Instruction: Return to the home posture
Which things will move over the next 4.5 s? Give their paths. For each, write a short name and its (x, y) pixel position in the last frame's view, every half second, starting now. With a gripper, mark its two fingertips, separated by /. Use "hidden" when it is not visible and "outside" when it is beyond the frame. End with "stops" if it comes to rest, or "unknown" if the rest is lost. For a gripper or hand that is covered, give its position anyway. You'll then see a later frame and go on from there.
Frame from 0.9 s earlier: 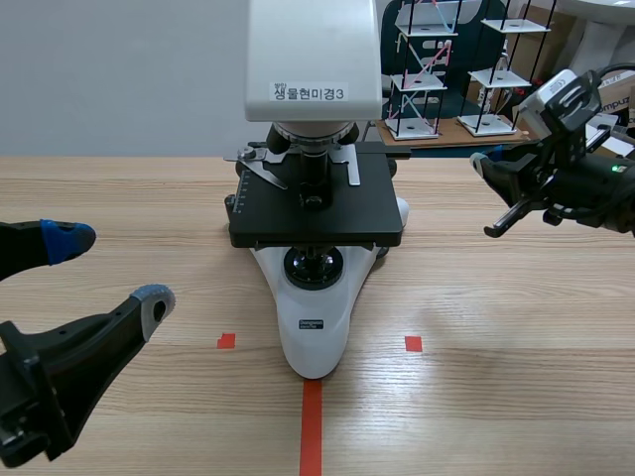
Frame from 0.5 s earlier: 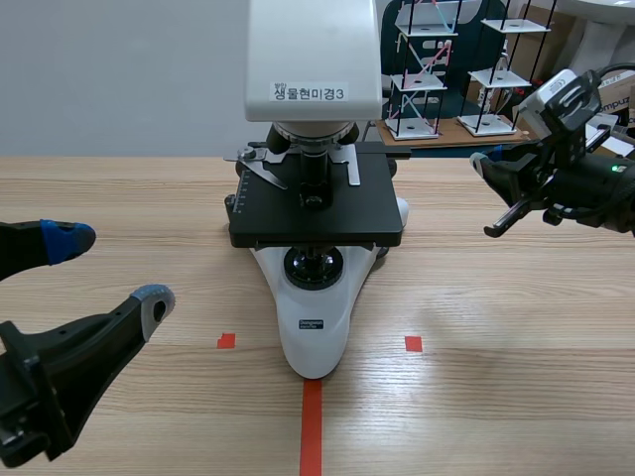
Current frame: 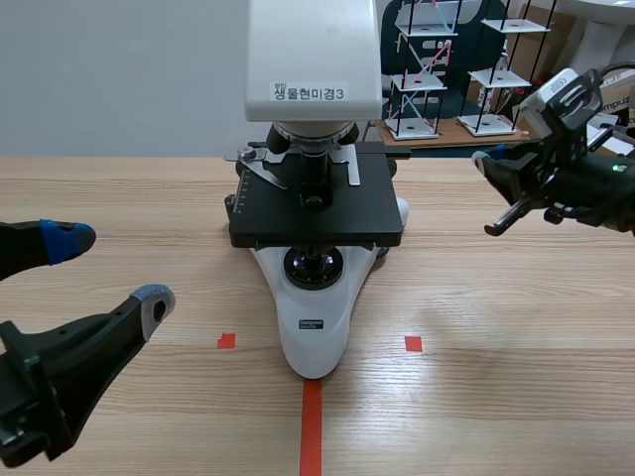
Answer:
robot's right gripper: (482, 152)/(483, 152) (484, 144)/(490, 139) (493, 257)/(566, 203) (500, 289)/(585, 219) (497, 306)/(579, 233) stops

